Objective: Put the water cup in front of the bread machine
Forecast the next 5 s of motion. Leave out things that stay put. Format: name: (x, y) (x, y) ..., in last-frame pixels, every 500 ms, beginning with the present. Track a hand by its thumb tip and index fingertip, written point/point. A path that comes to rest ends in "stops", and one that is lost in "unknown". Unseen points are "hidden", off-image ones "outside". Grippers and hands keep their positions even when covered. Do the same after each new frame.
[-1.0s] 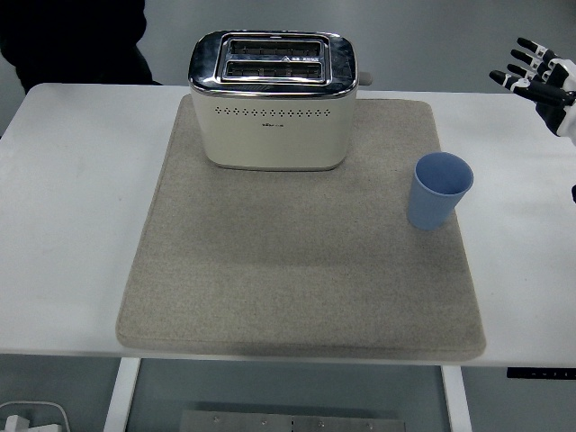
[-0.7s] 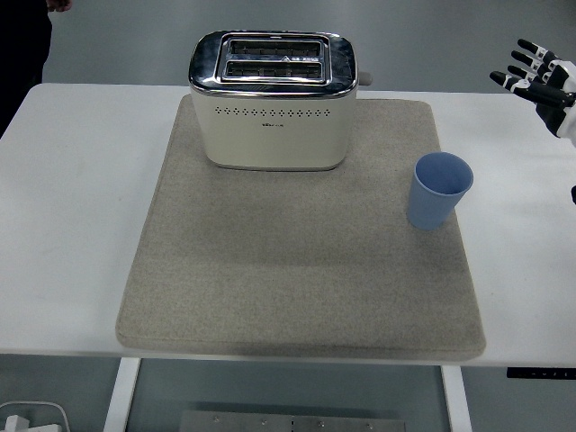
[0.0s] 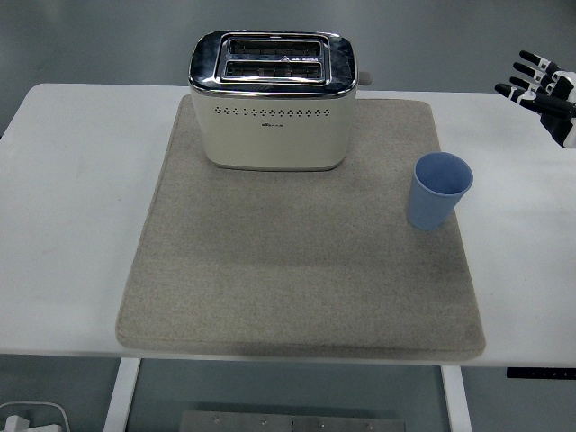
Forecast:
blue plastic cup: (438, 190) (438, 190) (438, 190) (438, 190) (438, 190) (438, 190) (437, 190) (435, 191) (422, 185) (357, 186) (290, 187)
black and white robot hand: (496, 87)/(520, 53) (500, 104)/(519, 65) (525, 155)/(535, 105) (485, 209)/(488, 152) (455, 219)/(459, 161) (442, 214)/(451, 161) (426, 212)/(444, 166) (421, 214)/(439, 170) (407, 210)/(426, 165) (345, 211)/(361, 163) (282, 212)/(295, 162)

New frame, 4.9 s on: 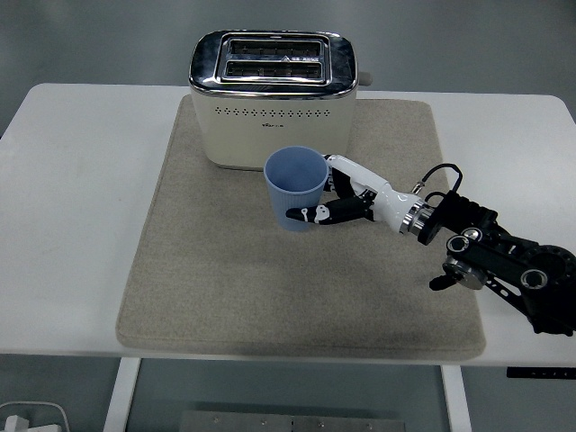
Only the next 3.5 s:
blue plastic cup: (295, 187) (270, 185) (262, 180) (272, 189) stops
black and white robot hand: (287, 213)/(301, 163) (262, 208)/(275, 160) (254, 204)/(267, 155) (259, 205)/(258, 142) (283, 202)/(279, 139) (392, 149)/(403, 98) (457, 108)/(483, 68) (446, 95)/(480, 61)

